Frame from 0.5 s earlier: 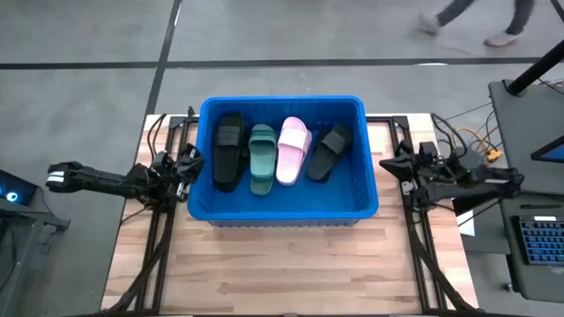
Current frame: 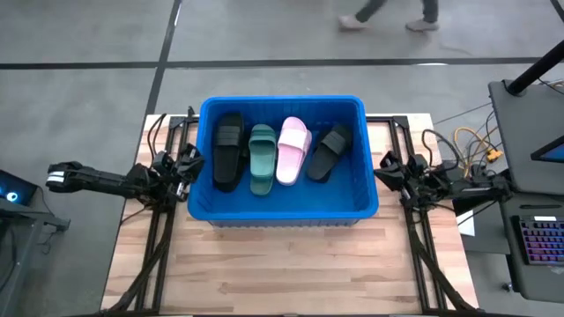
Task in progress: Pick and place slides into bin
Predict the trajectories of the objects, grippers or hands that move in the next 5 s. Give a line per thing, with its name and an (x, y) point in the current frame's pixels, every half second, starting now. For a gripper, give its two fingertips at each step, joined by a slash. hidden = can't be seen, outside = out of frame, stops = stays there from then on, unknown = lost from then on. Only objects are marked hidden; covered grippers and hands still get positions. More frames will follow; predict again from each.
robot's left gripper: (213, 162)/(213, 162) (215, 163)/(215, 163) (216, 164)/(216, 164) (212, 166)/(212, 166) (208, 169)/(208, 169) (215, 173)/(215, 173) stops
robot's right gripper: (375, 170)/(375, 170) (368, 180)/(368, 180) stops

